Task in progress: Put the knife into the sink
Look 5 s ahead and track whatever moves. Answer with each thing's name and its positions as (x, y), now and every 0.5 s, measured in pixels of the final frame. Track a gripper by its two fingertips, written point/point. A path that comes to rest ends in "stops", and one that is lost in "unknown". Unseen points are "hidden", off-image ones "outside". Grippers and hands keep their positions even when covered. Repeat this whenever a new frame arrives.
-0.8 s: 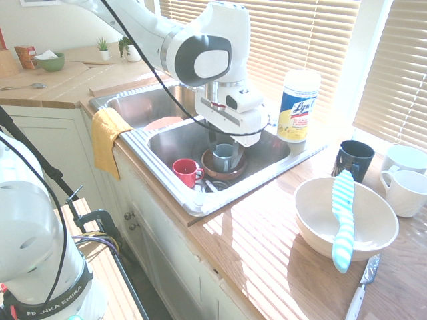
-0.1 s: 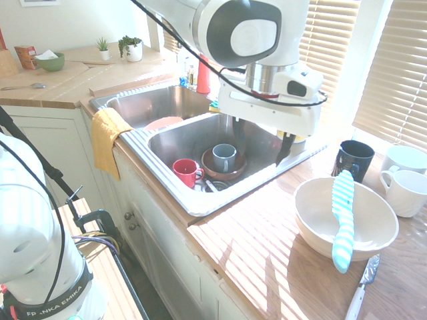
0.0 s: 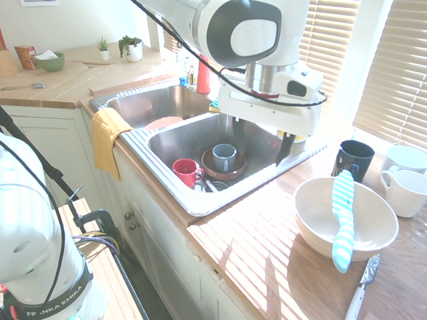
blue and white striped knife: (343, 221) (343, 221) (345, 221) (347, 222) (350, 222) (352, 215) (346, 186) (322, 154) (251, 138) (229, 159) (232, 176)
gripper: (282, 166)/(248, 154) (337, 199)/(291, 186) (375, 238)/(327, 222) (391, 233)/(340, 218) (375, 235)/(341, 224) (365, 237)/(346, 231) (369, 220)/(349, 214) (332, 167)/(324, 165) (248, 141)/(243, 139) (232, 165)/(228, 163) (237, 181)/(233, 179)

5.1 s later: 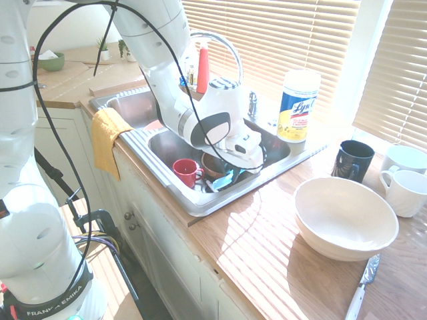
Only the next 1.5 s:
gripper: (236, 180)/(232, 179) (230, 191)/(226, 189) (225, 200)/(222, 198) (225, 202)/(219, 198)

